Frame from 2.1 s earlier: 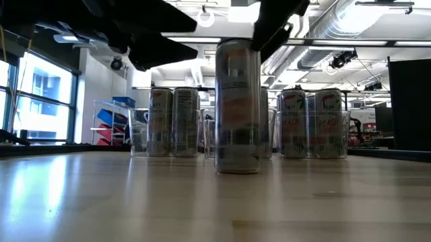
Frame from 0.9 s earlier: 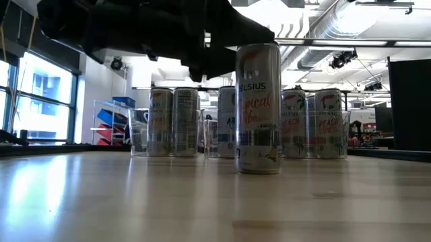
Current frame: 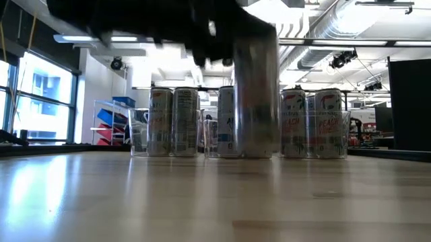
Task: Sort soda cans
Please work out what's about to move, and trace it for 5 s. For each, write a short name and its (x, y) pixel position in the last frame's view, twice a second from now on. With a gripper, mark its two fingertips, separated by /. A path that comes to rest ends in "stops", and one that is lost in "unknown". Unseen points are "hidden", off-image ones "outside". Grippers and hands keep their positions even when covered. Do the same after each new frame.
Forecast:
Celsius Tropical Vibe can: (256, 93) (179, 49) (167, 98) hidden hidden hidden hidden hidden hidden hidden hidden
robot's left gripper: (263, 45)/(274, 28) outside (169, 75)/(177, 71) (177, 90)/(184, 86) (177, 96)/(185, 93) (175, 100)/(184, 96) (173, 102)/(183, 97) (169, 60)/(176, 52) (163, 55)/(165, 48) (156, 65)/(158, 58) (135, 53)/(136, 46)
robot's right gripper: outside outside outside outside outside outside outside outside (348, 49)/(348, 47) (282, 51)/(274, 72) (328, 48)/(323, 56)

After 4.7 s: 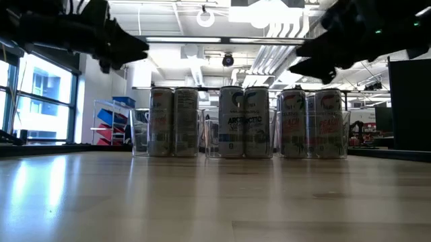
robot's left gripper: (149, 54)/(151, 47) (129, 50)/(129, 42) (115, 55)/(114, 48) (116, 63)/(113, 56) stops
robot's right gripper: (293, 54)/(287, 70) (342, 53)/(339, 56) (357, 53)/(357, 53) (356, 57)/(356, 57) stops

